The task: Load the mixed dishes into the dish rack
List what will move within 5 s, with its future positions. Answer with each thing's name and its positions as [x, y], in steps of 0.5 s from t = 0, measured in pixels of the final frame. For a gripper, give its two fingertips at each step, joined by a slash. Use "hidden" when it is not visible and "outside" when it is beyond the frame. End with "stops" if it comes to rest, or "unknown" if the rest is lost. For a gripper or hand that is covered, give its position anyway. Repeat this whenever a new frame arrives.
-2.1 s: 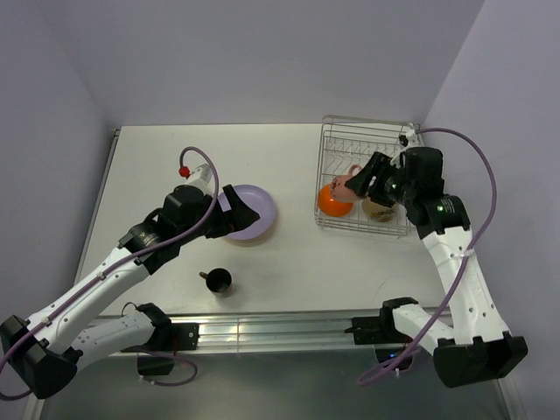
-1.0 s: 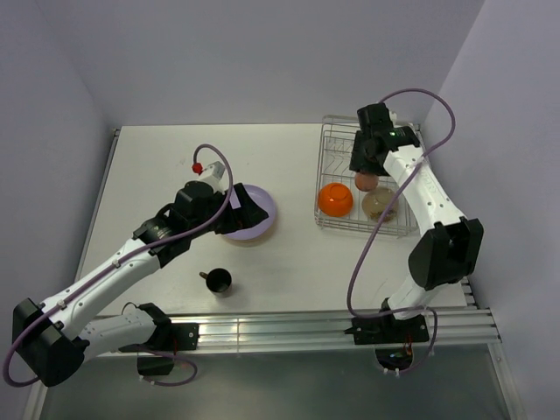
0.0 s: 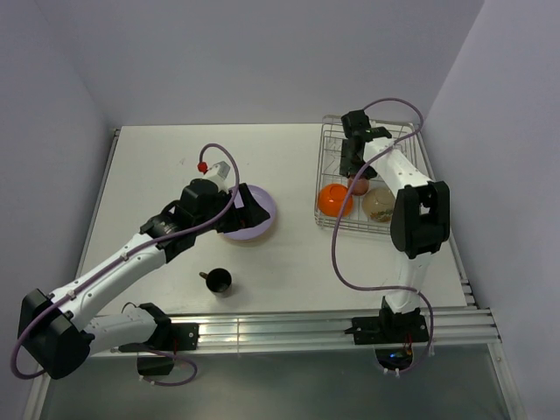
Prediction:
brown striped mug: [218, 281] [218, 281] [218, 281] [218, 281] [218, 281] [230, 263] [244, 245] [272, 230] [281, 231] [289, 232] [293, 232]
robot's left gripper: [244, 220]/[268, 215] [245, 222]/[269, 217] [228, 226]/[254, 218] [197, 261]/[219, 247] [195, 295]/[217, 281] [208, 291]/[209, 290] [238, 242]/[238, 241] [259, 232]/[259, 232] [268, 227]/[268, 227] [278, 230]/[278, 230] [282, 232]/[282, 232]
robot's right gripper: [350, 176]/[368, 177] [351, 173]/[369, 175] [346, 171]/[370, 174] [325, 170]/[352, 171] [321, 186]/[350, 185] [330, 193]/[360, 191] [305, 215]/[329, 212] [306, 230]/[303, 233] [316, 234]/[305, 233] [310, 235]/[300, 235] [311, 233]/[299, 233]

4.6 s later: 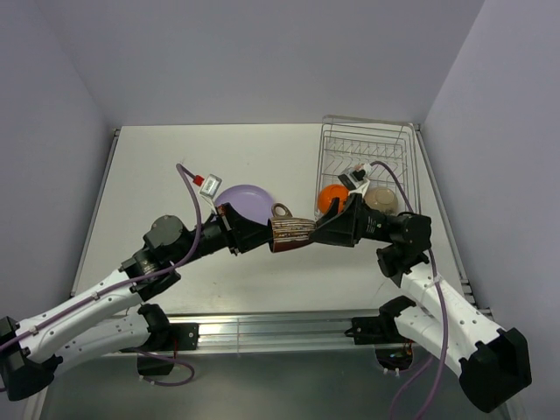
brown striped mug: [291, 232] [294, 232] [294, 233] [299, 222] [305, 208] [339, 201] [360, 206] [361, 209] [359, 212] [359, 215] [360, 216]
robot's left gripper: [280, 231]/[280, 231] [283, 232]/[283, 232] [283, 233]/[283, 233] [274, 237]/[283, 237] [233, 238]/[246, 230] [224, 243]/[247, 231] [221, 236]/[246, 223] [216, 235]/[241, 221] [213, 234]/[238, 219] [214, 241]/[239, 226] [219, 242]/[234, 231]
robot's right gripper: [309, 234]/[300, 234] [312, 233]/[299, 233] [307, 233]/[298, 233] [302, 234]/[297, 234] [308, 217]/[311, 219] [342, 194]/[360, 199] [357, 198]/[376, 203] [352, 201]/[371, 205] [351, 210]/[368, 214] [350, 210]/[368, 214] [352, 201]/[373, 207]

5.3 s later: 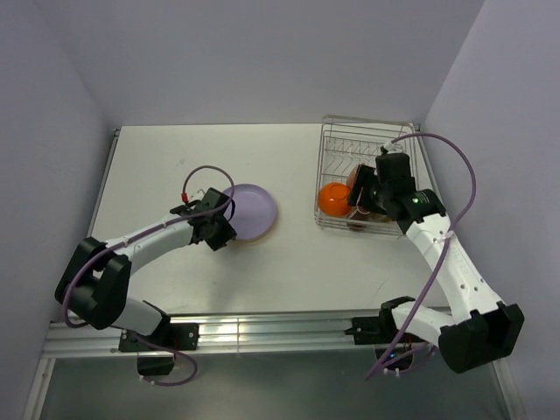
robot's left gripper: [225, 243]/[233, 237] [227, 241]/[234, 236] [225, 236]/[232, 230] [225, 227]/[231, 222] [223, 220]/[225, 219] [223, 223]/[224, 223] [223, 222]/[224, 222] [216, 227]/[226, 220] [226, 243]/[236, 234] [229, 252]/[241, 242] [230, 252]/[241, 242]
robot's right gripper: [349, 198]/[370, 203] [348, 198]/[369, 203] [345, 199]/[366, 203] [303, 201]/[322, 200] [269, 203]/[284, 201] [266, 204]/[277, 201] [272, 203]/[273, 202] [273, 200]/[273, 200] [271, 206]/[271, 206] [268, 210]/[268, 210] [272, 216]/[272, 216]

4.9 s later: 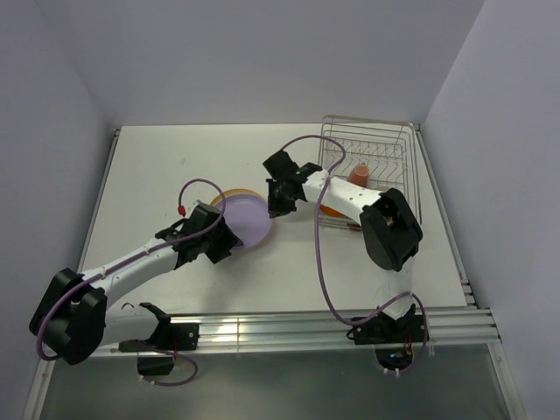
purple plate: [241, 221] [246, 216] [251, 217] [254, 220] [258, 224] [272, 216] [331, 158] [388, 134] [391, 135] hidden hidden
robot's left gripper: [230, 252]/[241, 242] [233, 242]/[233, 241] [233, 242]/[233, 241] [233, 245]/[234, 245] [237, 249]/[238, 248] [232, 254]/[249, 240] [218, 244]/[239, 228] [211, 247]/[236, 233] [215, 247]/[241, 233] stops
robot's right gripper: [272, 216]/[272, 216] [280, 222]/[280, 222] [265, 217]/[286, 215] [274, 211]/[291, 208] [282, 213]/[289, 211] [289, 216]/[291, 216] [359, 157]/[361, 158] [407, 143]/[409, 144] [412, 138]/[414, 139] [408, 138]/[410, 139] [407, 141]/[409, 142]

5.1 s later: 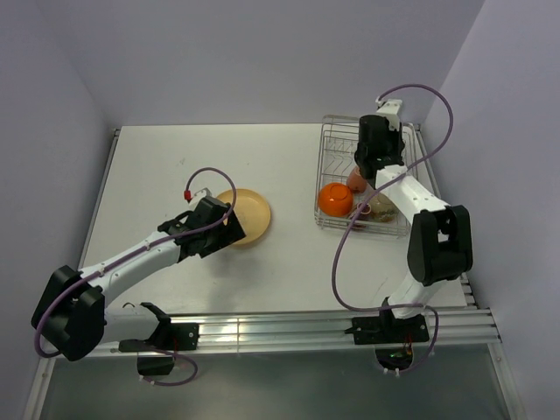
yellow plate: [239, 217] [239, 217] [239, 217] [240, 217] [250, 215] [249, 209] [249, 203] [253, 208] [259, 212] [266, 214] [316, 159]
robot's left gripper: [218, 247]/[243, 234] [217, 250]/[243, 237] [218, 252]/[239, 239] [215, 252]/[233, 239] [229, 233]/[229, 233] [220, 223]/[220, 223] [221, 222]/[221, 222] [223, 225]/[223, 225] [228, 227]/[229, 227] [223, 229]/[243, 216] [205, 229]/[228, 214]
robot's right gripper: [402, 144]/[404, 145] [382, 145]/[410, 149] [372, 141]/[404, 150] [331, 182]/[365, 183] [313, 201]/[347, 198] [301, 202]/[329, 203] [288, 202]/[307, 206] [288, 190]/[304, 194] [282, 199]/[291, 202] [287, 204]/[288, 204] [338, 154]/[340, 155]

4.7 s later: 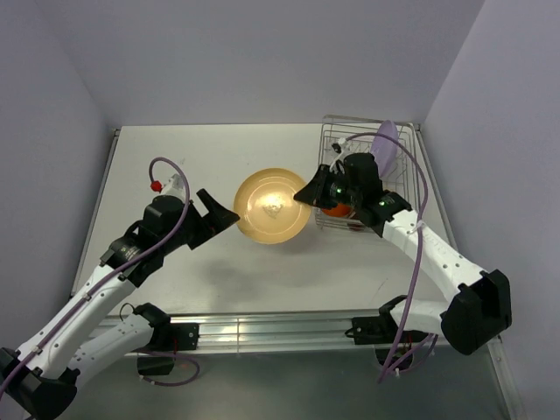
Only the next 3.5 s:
yellow plate: [273, 206] [338, 135] [346, 128] [349, 131] [341, 141] [334, 146] stops
robot's left gripper: [215, 230]/[237, 216] [210, 231]/[233, 216] [221, 232]/[244, 219] [224, 235]/[247, 222] [224, 236]/[247, 223] [223, 239]/[246, 227] [221, 239]/[244, 227] [223, 248]/[244, 236]
robot's right gripper: [296, 196]/[298, 196] [364, 135]/[367, 136] [369, 120]/[371, 120] [363, 124]/[366, 124] [357, 128]/[359, 128] [343, 137]/[349, 136] [335, 143]/[361, 141] [308, 199]/[338, 197]

